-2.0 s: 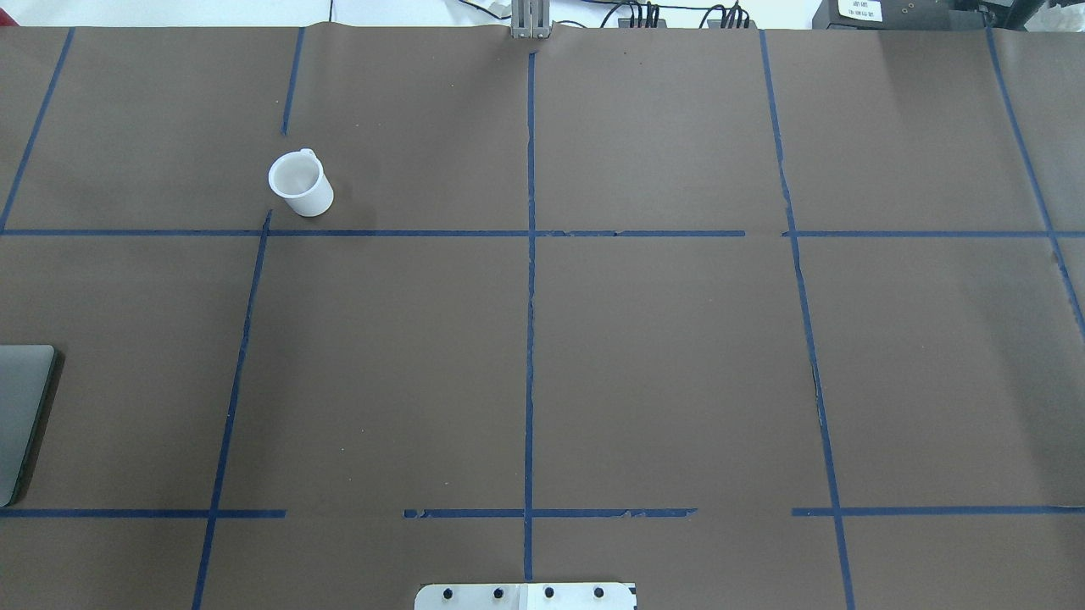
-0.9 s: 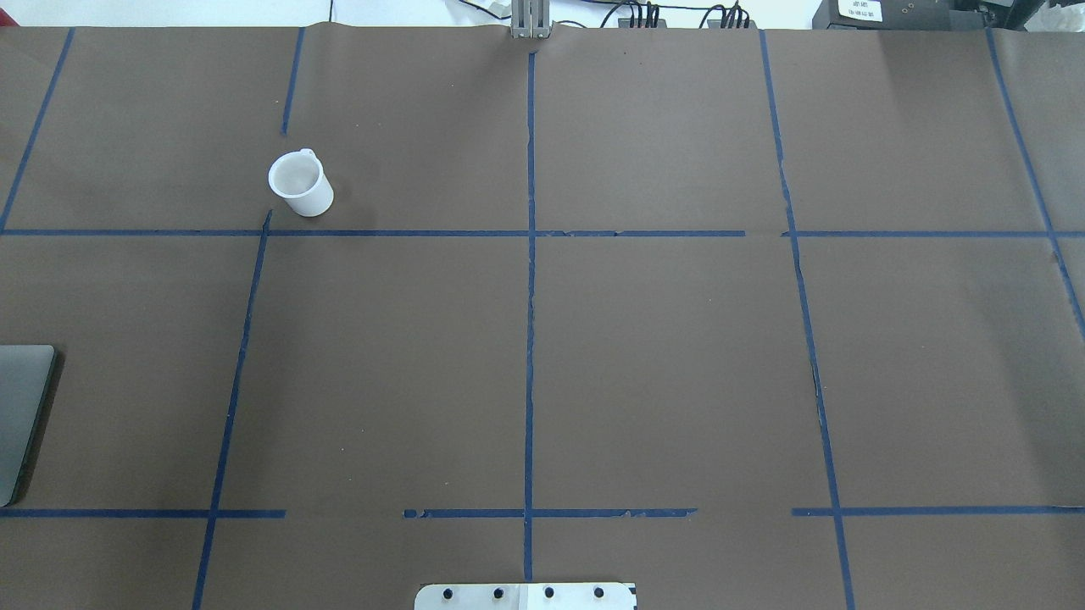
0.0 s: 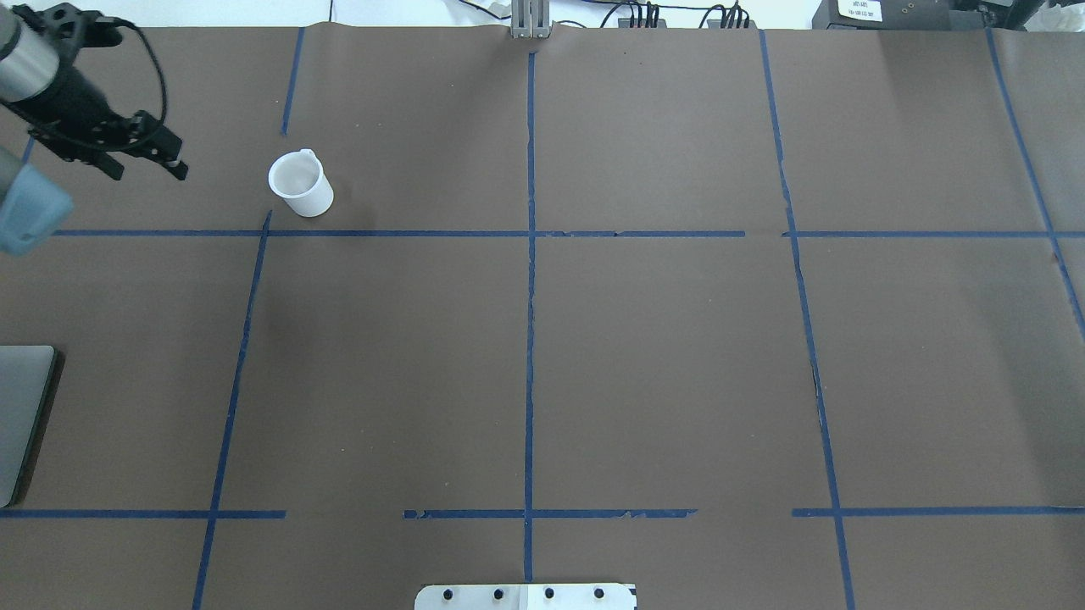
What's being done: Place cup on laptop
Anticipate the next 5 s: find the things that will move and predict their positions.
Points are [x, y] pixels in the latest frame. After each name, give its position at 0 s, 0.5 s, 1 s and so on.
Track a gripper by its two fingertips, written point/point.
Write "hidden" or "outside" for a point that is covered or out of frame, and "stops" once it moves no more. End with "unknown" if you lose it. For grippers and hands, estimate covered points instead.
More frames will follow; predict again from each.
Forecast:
white cup: [300, 183] [300, 183] [300, 183] [300, 184] [293, 179] [225, 189] [100, 253] [2, 346] hidden hidden hidden
black robot gripper: [119, 175]/[183, 175] [219, 141]/[282, 138] [255, 127]/[317, 124] [285, 158]/[328, 155] [295, 157]/[309, 155] [227, 167]/[241, 166] [104, 229]/[117, 229] [0, 320]/[10, 320] outside outside outside

